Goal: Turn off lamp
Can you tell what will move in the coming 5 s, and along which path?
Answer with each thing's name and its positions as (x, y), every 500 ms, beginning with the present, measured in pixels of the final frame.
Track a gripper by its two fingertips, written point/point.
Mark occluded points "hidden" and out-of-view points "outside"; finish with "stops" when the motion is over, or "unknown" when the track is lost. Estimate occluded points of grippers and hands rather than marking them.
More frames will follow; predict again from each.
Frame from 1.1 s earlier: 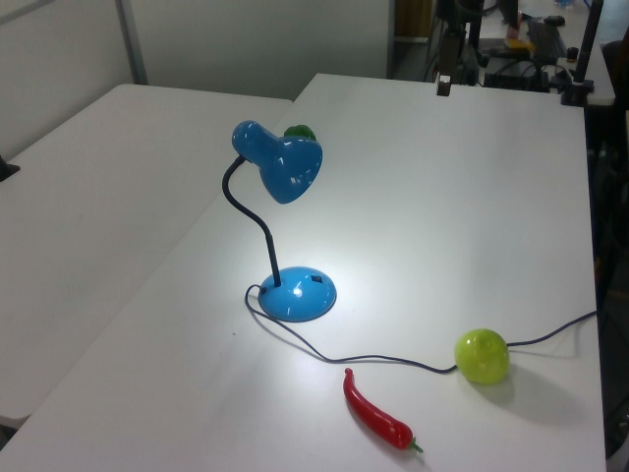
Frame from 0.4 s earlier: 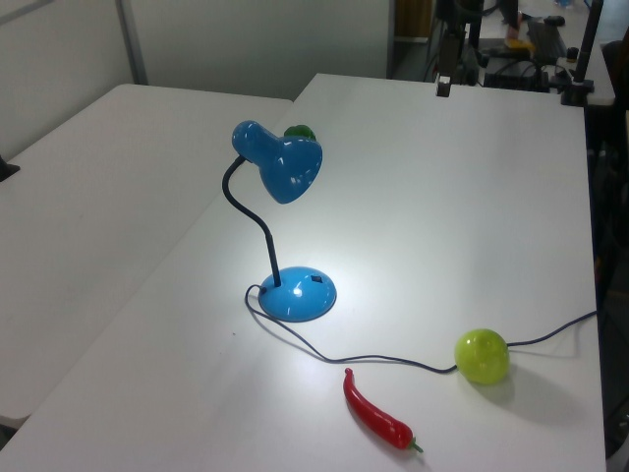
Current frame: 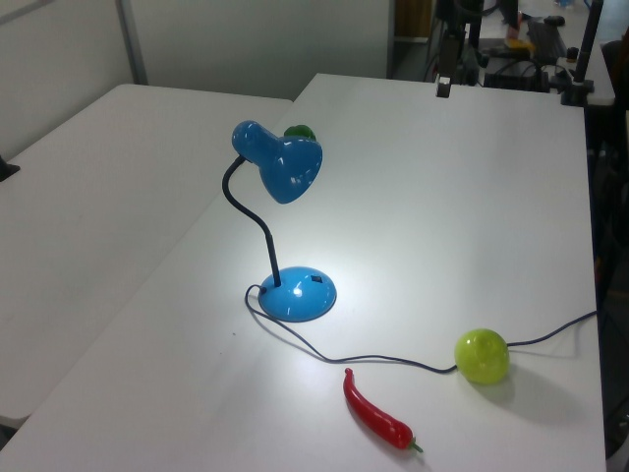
gripper: (448, 82)/(442, 97) (444, 95)/(442, 102) (441, 110)/(441, 110) (421, 144)/(421, 144) (399, 190)/(399, 190) (377, 229)/(377, 229) (353, 251)/(353, 252) (334, 255)/(334, 255) (326, 264)/(326, 265) (318, 271)/(318, 271) (312, 272)/(312, 272)

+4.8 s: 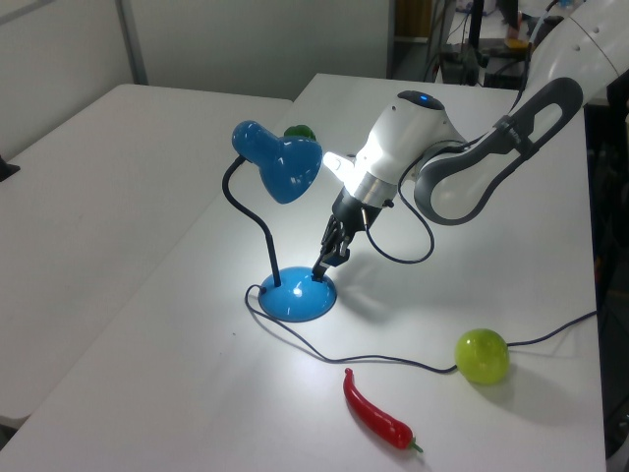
gripper: (316, 273)/(316, 274) (312, 274)/(312, 274) (313, 274)/(313, 275) (315, 275)/(315, 275) (324, 280)/(324, 281) (347, 285)/(347, 286) (399, 255)/(400, 260) (450, 178)/(453, 199) (459, 111)/(453, 128) (446, 92)/(435, 107) (439, 68)/(432, 83)

